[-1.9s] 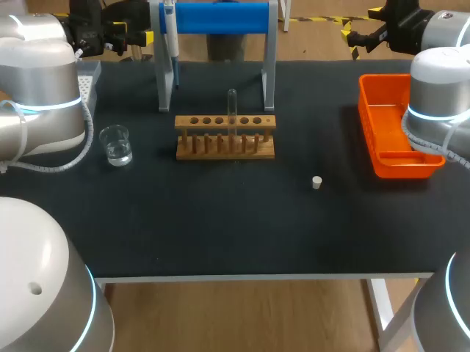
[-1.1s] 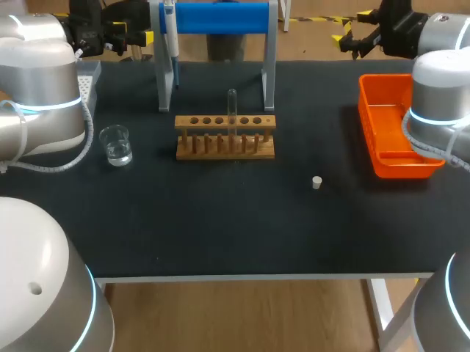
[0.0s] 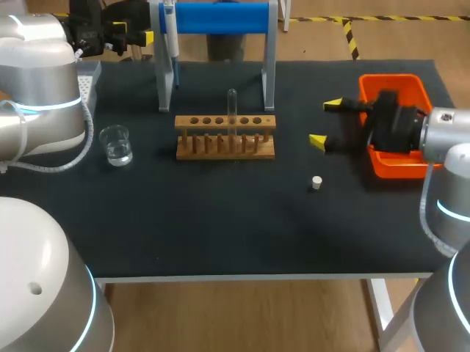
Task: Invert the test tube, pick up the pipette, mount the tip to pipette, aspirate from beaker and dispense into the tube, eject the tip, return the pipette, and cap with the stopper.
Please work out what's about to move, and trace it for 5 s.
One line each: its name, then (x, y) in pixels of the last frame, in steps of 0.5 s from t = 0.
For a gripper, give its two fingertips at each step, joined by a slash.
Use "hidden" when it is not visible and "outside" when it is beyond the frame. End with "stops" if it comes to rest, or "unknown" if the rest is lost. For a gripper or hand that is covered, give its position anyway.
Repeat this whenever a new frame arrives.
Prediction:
robot's left gripper: (127, 26)/(151, 34) (127, 26)/(151, 34) (145, 48)/(170, 61) (162, 93)/(187, 110) (159, 106)/(185, 123) stops
robot's right gripper: (308, 137)/(320, 108) (306, 141)/(318, 112) (306, 142)/(318, 112) (306, 142)/(318, 112) (306, 141)/(319, 112) (302, 137)/(313, 108) (285, 122)/(287, 93) (258, 114)/(255, 88) (239, 112)/(234, 88) (231, 116)/(226, 93) (222, 115)/(219, 97)

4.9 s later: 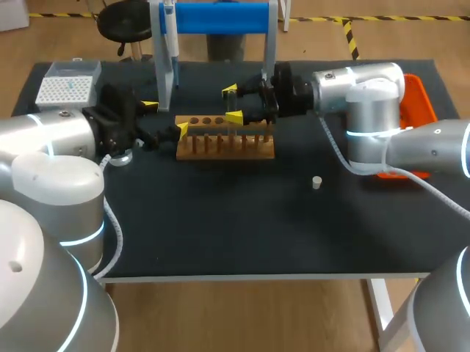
clear glass test tube: (232, 120) (232, 118) (233, 117) (233, 115) (232, 112) (233, 107) (232, 103) (233, 98) (238, 93) (241, 94) (244, 97)
robot's right gripper: (223, 116)/(220, 96) (220, 110)/(219, 101) (220, 106)/(220, 101) (221, 104)/(221, 98) (220, 101)/(219, 96) (220, 95)/(220, 90) (220, 91)/(219, 86) (220, 85)/(219, 79) (227, 79)/(226, 73) (227, 80)/(227, 73) (231, 77)/(231, 74)

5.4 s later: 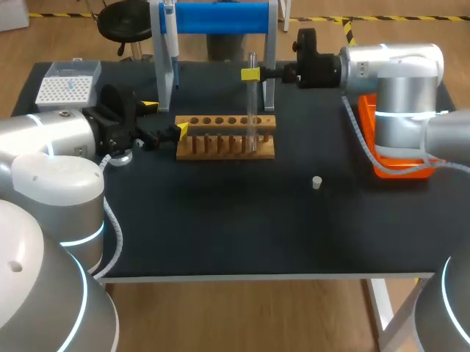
robot's left gripper: (159, 107)/(186, 124) (159, 107)/(186, 124) (159, 107)/(186, 124) (159, 107)/(186, 124) (159, 107)/(186, 124) (159, 103)/(185, 122) (163, 89)/(185, 120) (165, 83)/(177, 123) (166, 82)/(177, 123) (190, 91)/(192, 126) (217, 98)/(218, 129)
robot's right gripper: (239, 74)/(239, 74) (239, 78)/(239, 83) (238, 82)/(238, 89) stops

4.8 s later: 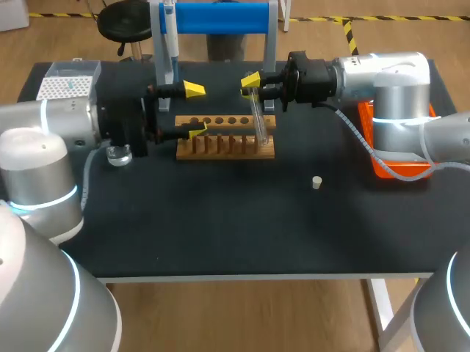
robot's left gripper: (205, 95)/(207, 126) (232, 101)/(231, 132) (249, 104)/(247, 134) (266, 105)/(262, 135) (270, 108)/(267, 131) (270, 118)/(269, 125) stops
robot's right gripper: (239, 85)/(239, 91) (239, 85)/(239, 91) (239, 85)/(239, 91) (239, 85)/(239, 91) (239, 85)/(239, 91) (239, 84)/(238, 91) (239, 78)/(238, 98) (242, 75)/(241, 102) (278, 91)/(278, 101) (279, 122)/(284, 112) (273, 136)/(283, 115)

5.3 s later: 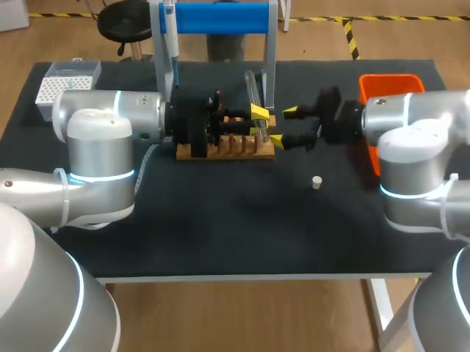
clear glass test tube: (256, 107) (256, 107) (256, 107) (256, 107) (256, 107) (254, 107) (250, 101) (245, 93) (240, 86) stops
robot's left gripper: (269, 118)/(268, 125) (269, 118)/(268, 125) (269, 118)/(268, 125) (269, 118)/(268, 125) (269, 118)/(268, 125) (269, 117)/(268, 124) (255, 96)/(255, 105) (256, 90)/(257, 99) (248, 80)/(250, 87) (252, 75)/(254, 81) (250, 68)/(252, 75)
robot's right gripper: (269, 138)/(281, 116) (263, 143)/(274, 118) (255, 143)/(268, 119) (251, 143)/(265, 119) stops

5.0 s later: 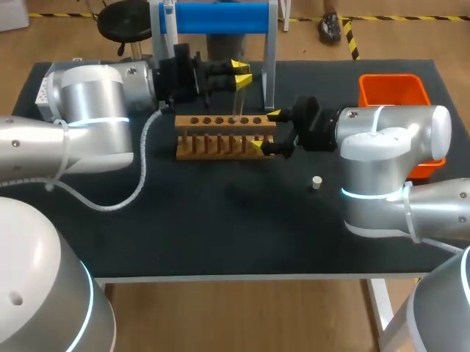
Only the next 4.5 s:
clear glass test tube: (239, 84) (236, 86) (235, 87) (233, 89) (232, 91) (232, 93) (232, 96) (231, 99) stops
robot's left gripper: (250, 68)/(252, 75) (245, 68)/(246, 74) (245, 70)/(246, 76) (242, 70)/(243, 76) (240, 74)/(241, 80) (240, 76)/(241, 81) (241, 81)/(242, 86) (239, 85)/(240, 90) (238, 87)/(239, 92) (237, 91)/(239, 95)

